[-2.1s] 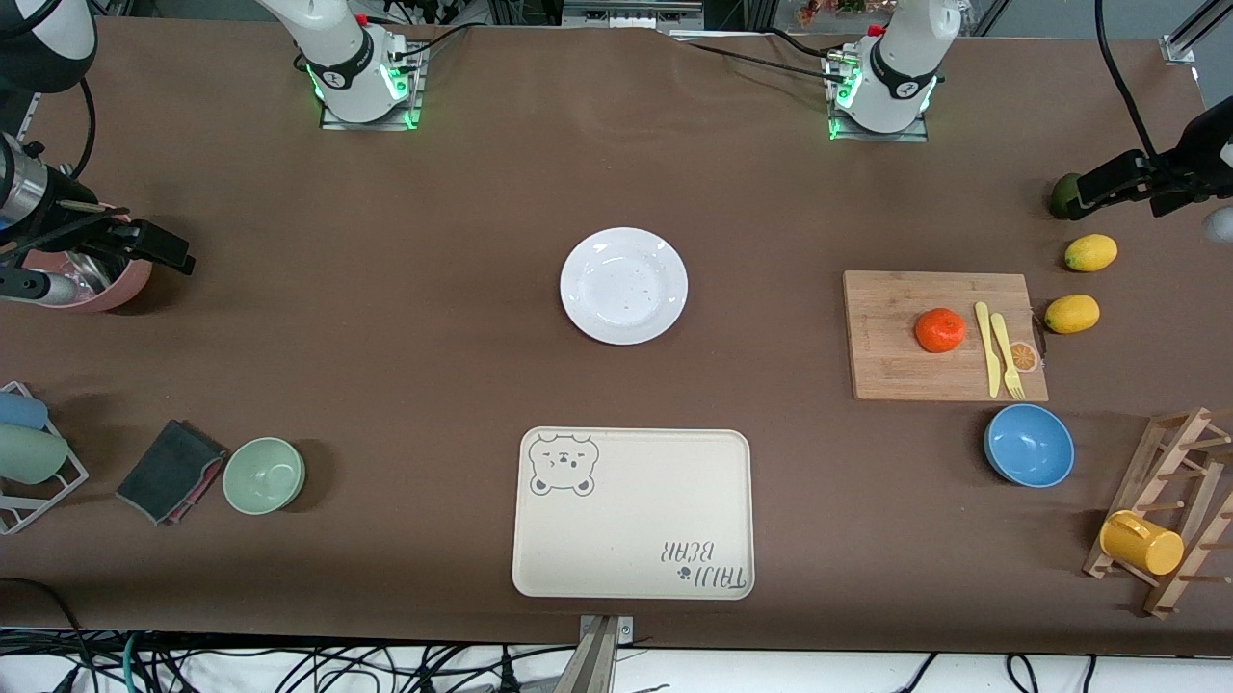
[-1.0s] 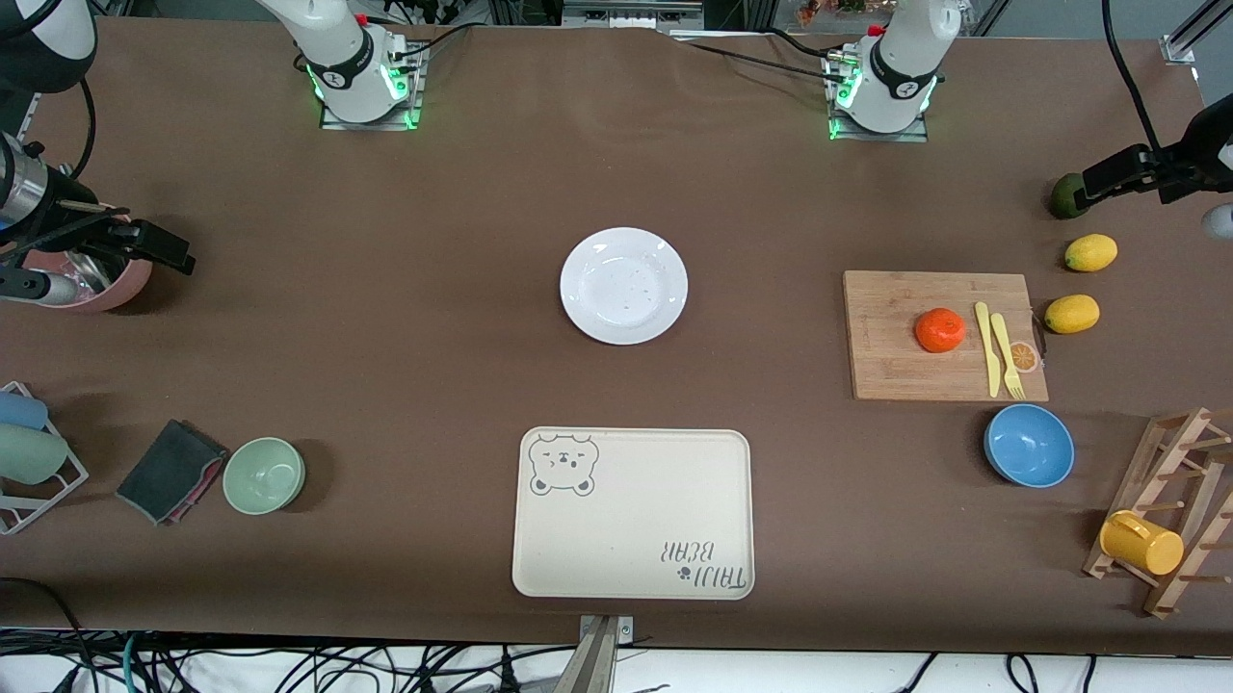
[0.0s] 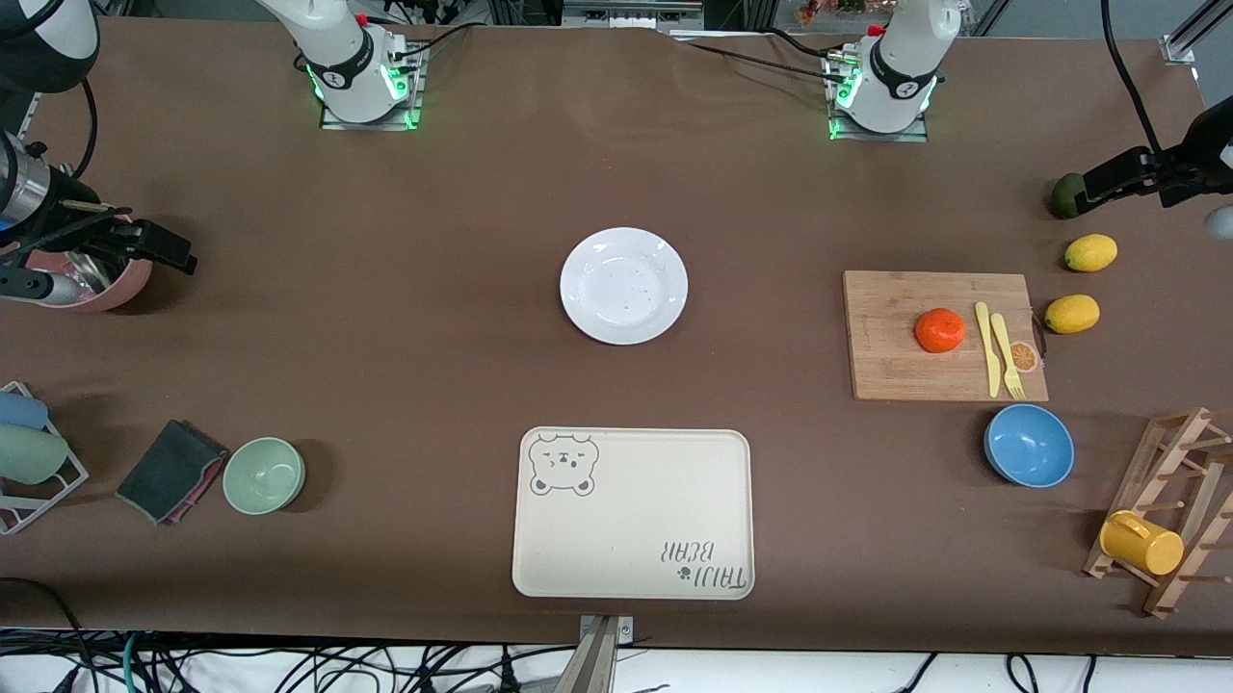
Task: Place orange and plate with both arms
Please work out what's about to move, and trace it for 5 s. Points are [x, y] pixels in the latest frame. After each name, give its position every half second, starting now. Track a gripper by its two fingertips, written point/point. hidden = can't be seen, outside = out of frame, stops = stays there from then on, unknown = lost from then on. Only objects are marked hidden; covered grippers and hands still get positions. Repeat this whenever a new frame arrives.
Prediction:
robot's left gripper: [1081, 204]/[1159, 199] [1082, 206]/[1160, 201] [1082, 206]/[1160, 201] [1082, 207]/[1160, 201] [1086, 209]/[1164, 203] [1075, 240]/[1151, 235] [1053, 290]/[1125, 285] [981, 338]/[1039, 334] [933, 329]/[984, 324] [930, 325]/[979, 320] [924, 334]/[973, 329]
robot's right gripper: [120, 257]/[190, 267] [121, 258]/[191, 267] [130, 259]/[200, 267] [140, 260]/[210, 267] [140, 260]/[211, 267] [137, 260]/[208, 267] [154, 259]/[225, 267] stops

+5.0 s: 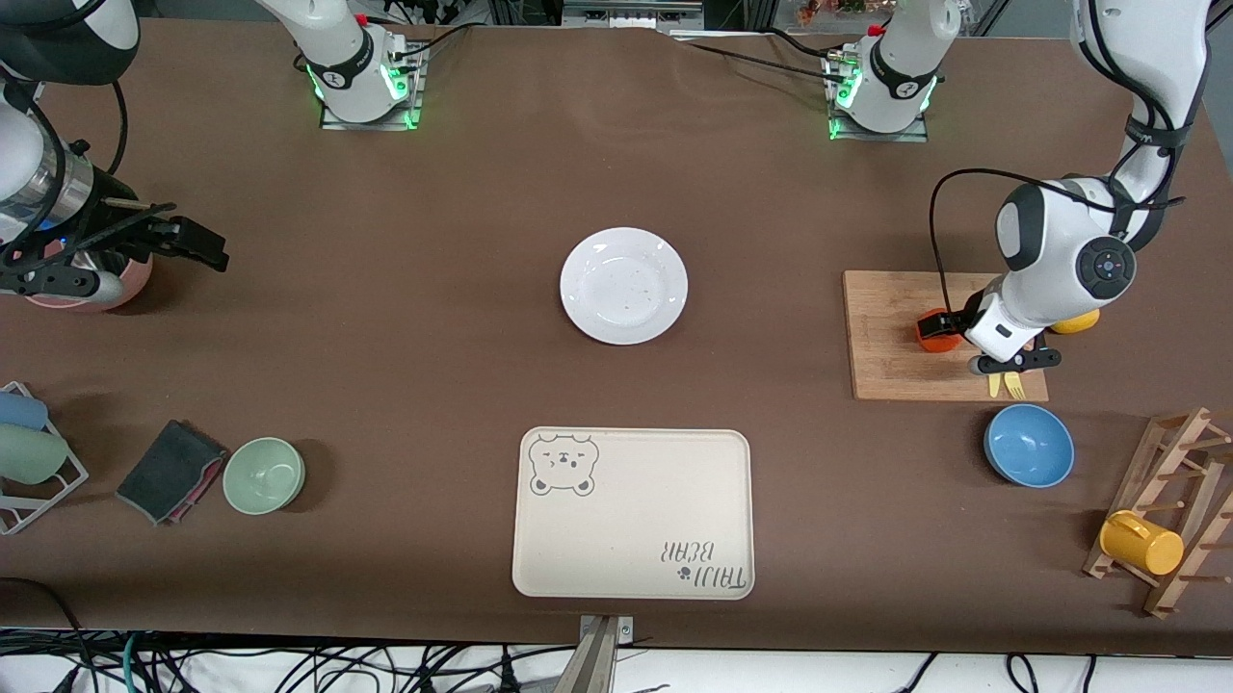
orange: [940, 329] [940, 329] [940, 331] [940, 333] [841, 314] [713, 288] [642, 283] [620, 285] stops
robot's left gripper: [924, 334]/[972, 329] [920, 336]/[967, 331] [924, 337]/[962, 333] [929, 338]/[971, 337] [812, 318]/[856, 319] [687, 286]/[728, 285] [611, 280]/[649, 277] [606, 289]/[643, 286] [620, 299]/[670, 290] [866, 293]/[925, 281] [1075, 259]/[1143, 246]
robot's right gripper: [151, 256]/[221, 264] [151, 256]/[221, 264] [150, 256]/[221, 264] [150, 256]/[220, 264] [150, 256]/[221, 264] [151, 255]/[221, 263] [151, 255]/[221, 263] [151, 255]/[221, 263] [151, 255]/[221, 263] [195, 266]/[263, 270] [358, 304]/[414, 300]

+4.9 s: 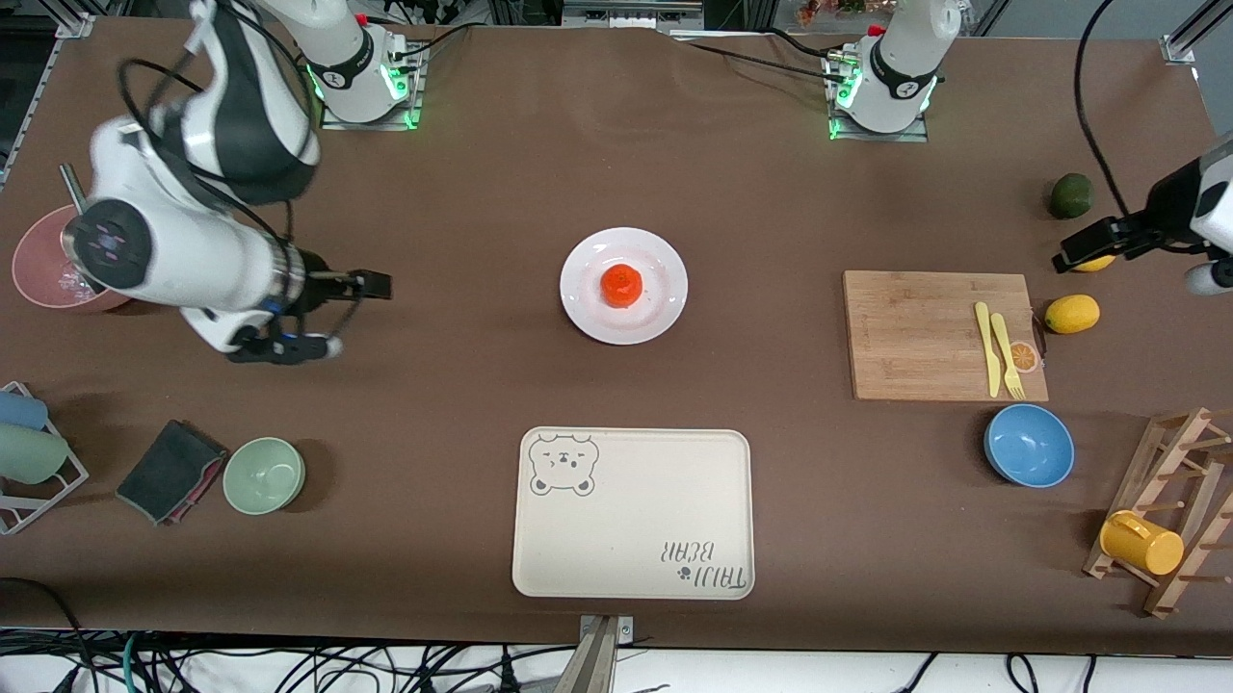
orange: [620, 285] [620, 285] [620, 285] [620, 285] [620, 285] [620, 285] [620, 285] [618, 287] [616, 289] [614, 293] [605, 311]
white plate: [624, 285] [624, 285] [624, 285] [624, 285] [624, 285] [624, 285] [624, 285] [623, 287] [621, 289] [619, 294] [611, 312]
robot's left gripper: [1061, 264]/[1125, 252] [1071, 253]/[1144, 242] [1058, 255]/[1135, 246] [1074, 216]/[1157, 207] [1053, 215]/[1133, 210] [1055, 212]/[1135, 208] [1064, 213]/[1144, 208] [1078, 216]/[1157, 208] stops
robot's right gripper: [328, 296]/[386, 293] [421, 305]/[467, 308] [480, 284]/[516, 285] [504, 277]/[540, 273] [529, 294]/[565, 288] [543, 295]/[578, 288] [560, 291]/[578, 285] [566, 294]/[571, 292] [567, 296]/[571, 294] [558, 298]/[561, 297] [559, 306]/[560, 305]

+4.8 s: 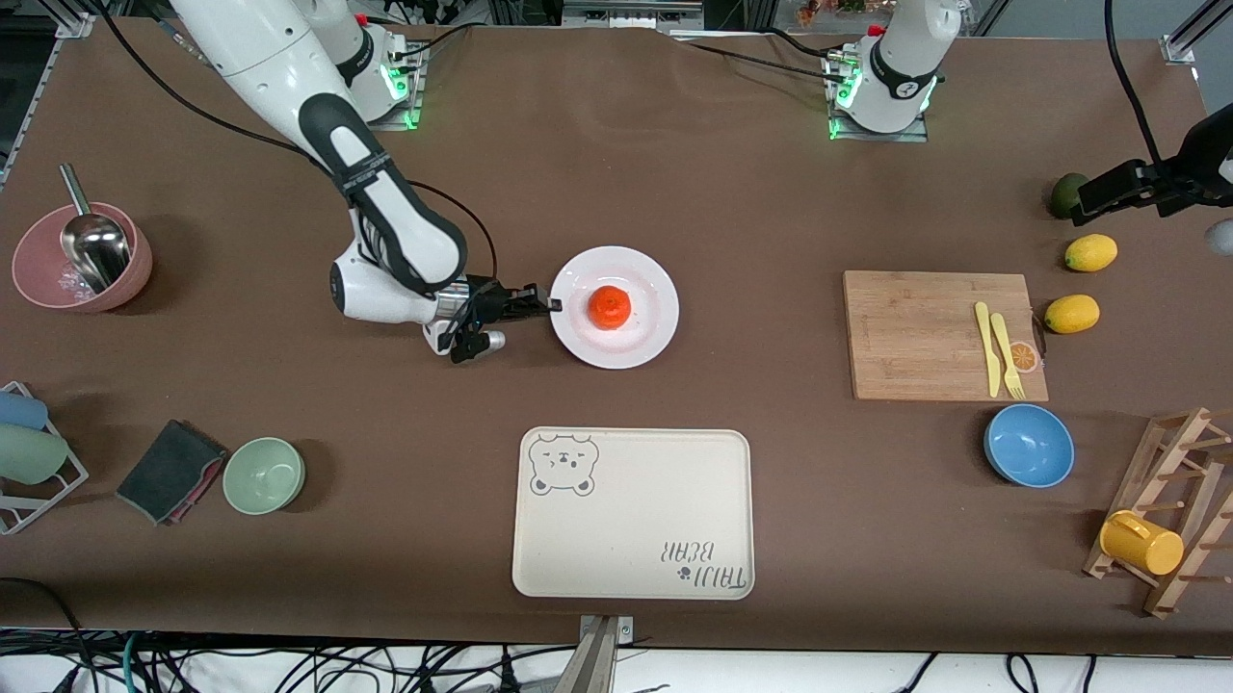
orange: [609, 306] [598, 319] [595, 366] [593, 422] [592, 478] [602, 485] stops
white plate: [615, 308] [604, 319] [601, 368] [599, 424] [597, 480] [608, 487] stops
robot's right gripper: [557, 306]/[559, 305] [546, 315]/[547, 314] [540, 358]/[541, 358] [534, 423]/[535, 423] [540, 460]/[541, 460] [554, 460]/[556, 460] [531, 470]/[547, 471] [467, 451]/[490, 440] [387, 401]/[417, 382] [332, 351]/[375, 330] [281, 293]/[343, 277]

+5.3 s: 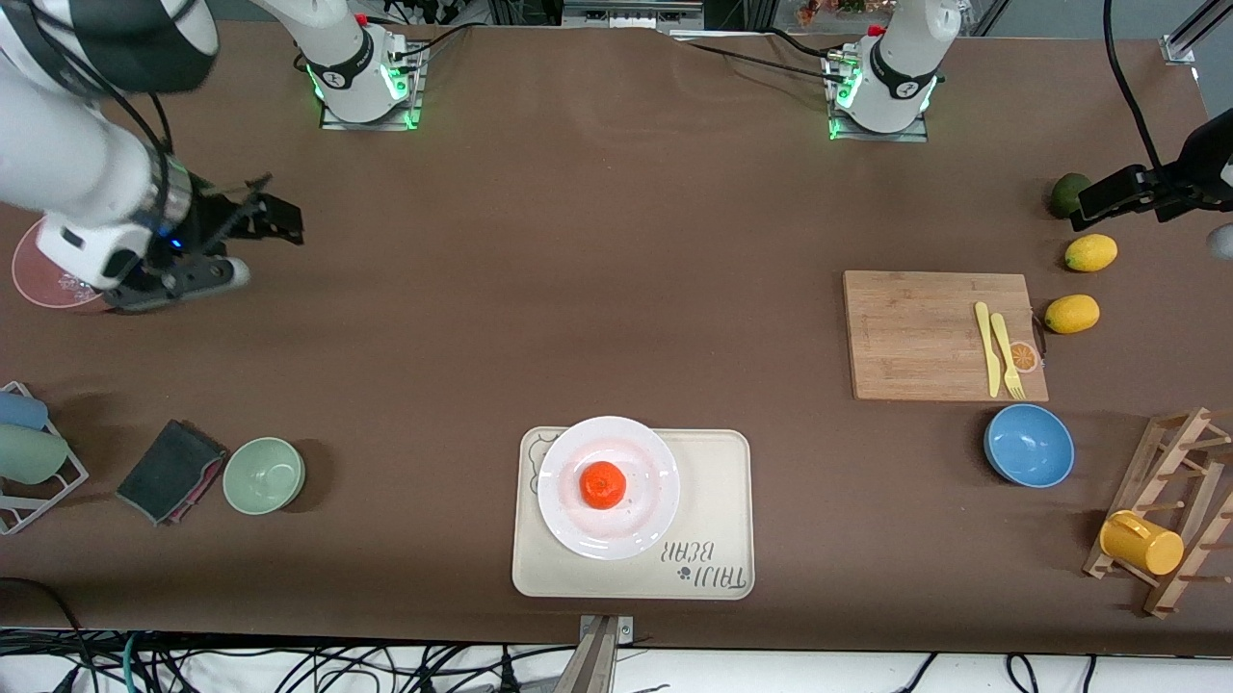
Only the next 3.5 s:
robot's right gripper: [224, 251]/[293, 236] [152, 213]/[223, 206] [136, 252]/[207, 253] [101, 247]/[175, 252] [103, 244]/[177, 249] [110, 249]/[184, 254] stops

